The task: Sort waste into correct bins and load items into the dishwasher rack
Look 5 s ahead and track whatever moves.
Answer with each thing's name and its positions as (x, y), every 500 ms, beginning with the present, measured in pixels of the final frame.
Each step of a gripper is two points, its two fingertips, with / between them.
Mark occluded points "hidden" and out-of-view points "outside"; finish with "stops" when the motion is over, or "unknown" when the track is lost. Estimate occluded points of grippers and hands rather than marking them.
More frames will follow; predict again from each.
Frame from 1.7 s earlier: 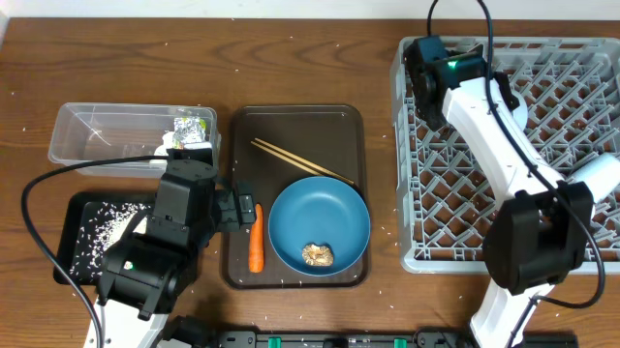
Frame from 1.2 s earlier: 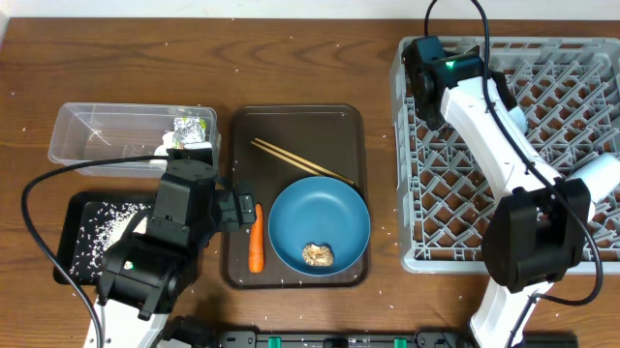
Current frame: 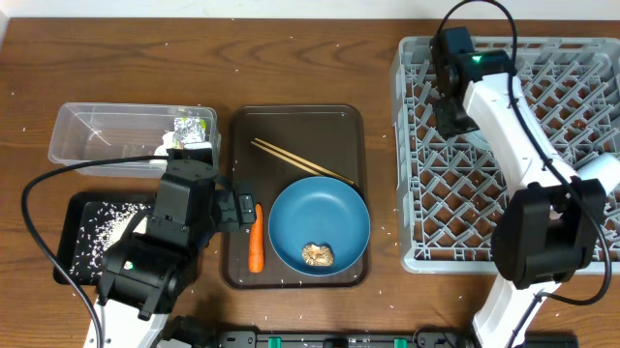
light blue bowl: (488, 125) (490, 125) (490, 122) (479, 116) (450, 118) (457, 122) (457, 121) (462, 116) (463, 115) hidden (463, 115)
robot's left gripper: (195, 188)/(248, 185) (195, 188)/(248, 185) (195, 188)/(248, 185) (195, 188)/(248, 185) (195, 188)/(248, 185) (195, 188)/(248, 185) (195, 188)/(248, 185) (195, 188)/(248, 185) (195, 188)/(248, 185) (213, 193)/(264, 190) (249, 216)/(286, 215)
robot's right gripper: (455, 129)/(477, 124) (452, 133)/(468, 131) (458, 129)/(458, 129) (468, 106)/(468, 106) (448, 109)/(448, 109) (469, 104)/(469, 107) (515, 107)/(513, 117) (496, 101)/(498, 105) (443, 98)/(483, 89) (398, 121)/(437, 116) (402, 126)/(444, 123)

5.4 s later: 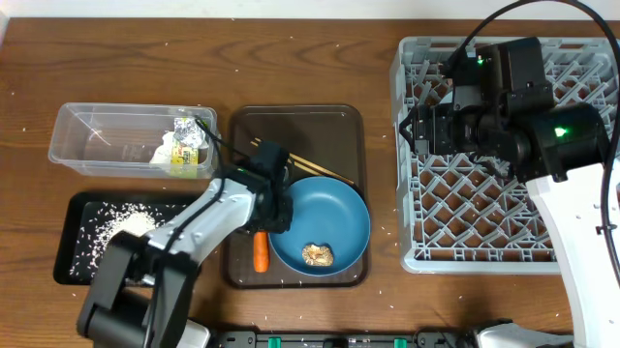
blue plate: (319, 225) (323, 226) (292, 226) (208, 202) (112, 192) (92, 199) (127, 180) (208, 150) (290, 143) (292, 144) (302, 145)
brown food scrap: (317, 255) (319, 256) (303, 252) (231, 212) hidden hidden hidden (185, 215) stops
robot's left gripper: (276, 224)/(282, 224) (283, 224)/(284, 224) (255, 221)/(256, 221) (158, 211)/(160, 211) (72, 229)/(73, 228) (55, 211)/(56, 211) (57, 207)/(58, 207) (160, 154)/(162, 154) (253, 138)/(254, 138) (236, 141)/(237, 141) (254, 136)/(255, 136)
robot's right gripper: (403, 128)/(446, 125) (404, 131)/(448, 128) (405, 132)/(450, 129) (405, 132)/(451, 129) (403, 124)/(451, 121) (402, 121)/(451, 117) (403, 120)/(450, 117) (430, 104)/(469, 109) (369, 122)/(403, 107) (361, 131)/(389, 112) (342, 152)/(367, 125)

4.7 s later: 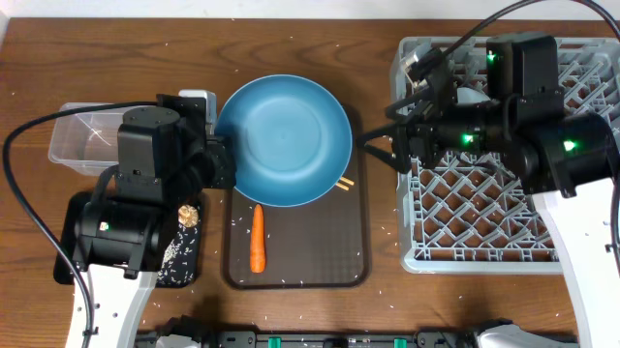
blue plate: (283, 140) (312, 149) (360, 146) (494, 101) hidden hidden hidden hidden hidden (509, 109) (509, 109)
robot's left gripper: (230, 138)/(231, 138) (267, 137)/(268, 138) (256, 130)/(303, 149) (255, 133)/(302, 151) (253, 140)/(300, 157) (252, 140)/(300, 157) (253, 145)/(300, 161) (254, 140)/(301, 156) (245, 141)/(294, 155) (213, 168)/(266, 175) (220, 180)/(270, 185)
robot's right gripper: (357, 142)/(382, 116) (342, 144)/(358, 128) (374, 132)/(378, 130) (593, 110)/(599, 111) outside (607, 83)/(612, 82) (575, 85)/(606, 78) (564, 58)/(611, 51) (515, 86)/(573, 81) (450, 134)/(502, 129) (435, 142)/(483, 138)

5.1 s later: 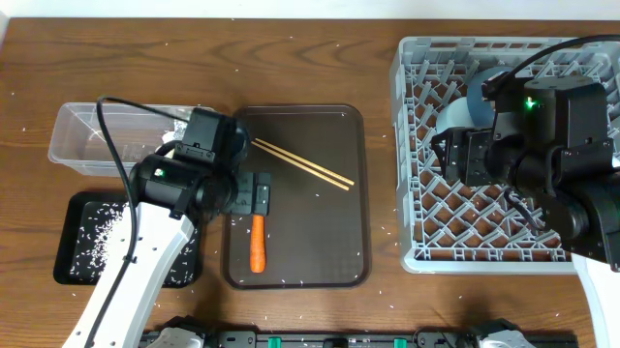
orange carrot: (258, 239) (258, 239) (258, 239) (248, 234) (223, 223) (203, 294) (195, 288) stops
black bin with rice: (128, 239) (128, 239) (128, 239) (128, 239) (128, 239) (128, 239) (128, 239) (128, 239) (124, 239) (120, 238) (115, 238)
robot's left gripper: (217, 192)/(267, 196) (227, 230)/(261, 229) (247, 240)/(273, 242) (251, 251)/(262, 253) (191, 219)/(206, 216) (169, 231)/(184, 220) (199, 247)/(225, 239) (202, 251)/(224, 244) (190, 259)/(212, 250) (209, 238)/(219, 236) (196, 243)/(204, 240)
robot's right gripper: (435, 142)/(483, 139) (428, 140)/(475, 138) (419, 139)/(461, 137) stops

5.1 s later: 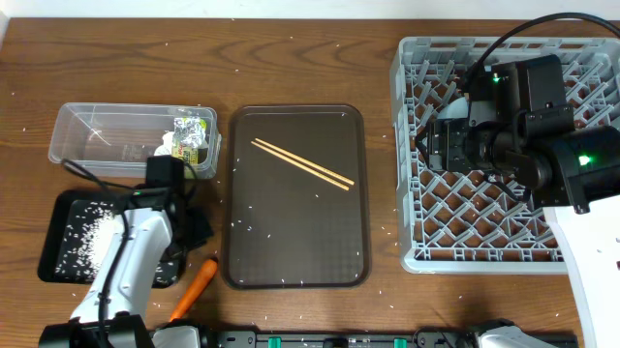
orange carrot: (195, 288) (194, 289) (194, 290) (194, 290) (194, 291) (193, 291) (214, 292) (223, 293) (224, 293) (225, 293) (215, 289)
robot's left gripper: (189, 244)/(196, 241) (192, 258)/(208, 252) (198, 272)/(213, 264) (203, 276)/(216, 269) (199, 275)/(216, 265) (196, 275)/(212, 264) (203, 272)/(219, 261) (200, 279)/(222, 264) (207, 279)/(223, 268) (209, 280)/(223, 270) (207, 274)/(217, 268)

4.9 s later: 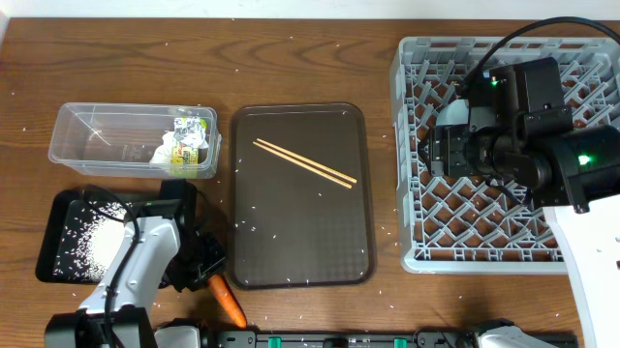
orange carrot: (225, 297) (189, 266) (153, 235) stops
robot's left gripper: (211, 282)/(220, 275) (190, 235)/(200, 229) (122, 233)/(127, 227) (127, 209)/(144, 192) (182, 169)/(208, 163) (161, 194)/(209, 177) stops
robot's right gripper: (421, 149)/(463, 146) (421, 149)/(463, 147) (421, 152)/(464, 150) (421, 151)/(464, 149) (382, 135)/(408, 129) (324, 158)/(334, 151) (313, 175)/(320, 169) (310, 180)/(323, 167) (311, 166)/(324, 152) (312, 169)/(323, 157) (313, 171)/(322, 161)

